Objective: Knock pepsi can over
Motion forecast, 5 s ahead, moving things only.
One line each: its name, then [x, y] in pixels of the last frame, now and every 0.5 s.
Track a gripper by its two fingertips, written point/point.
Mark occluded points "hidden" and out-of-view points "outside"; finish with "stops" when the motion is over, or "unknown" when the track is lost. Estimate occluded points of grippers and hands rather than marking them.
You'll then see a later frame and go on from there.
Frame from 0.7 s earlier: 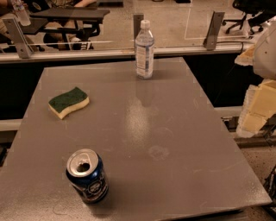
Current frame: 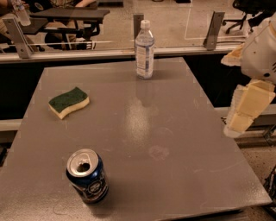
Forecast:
blue pepsi can: [88, 177] [88, 177] [88, 177] [88, 177] [88, 177] [88, 177] [88, 177] [97, 160] [106, 143] [116, 134] [116, 134]
robot gripper: [230, 134]/[222, 62] [198, 153]/[184, 76] [166, 172]/[146, 90] [140, 189]/[121, 105] [118, 202]/[100, 117] [103, 202]/[88, 133] [88, 201]/[76, 149] [96, 181]/[85, 136] [103, 161]/[95, 123] [115, 152]/[104, 118] [116, 152]/[105, 120]

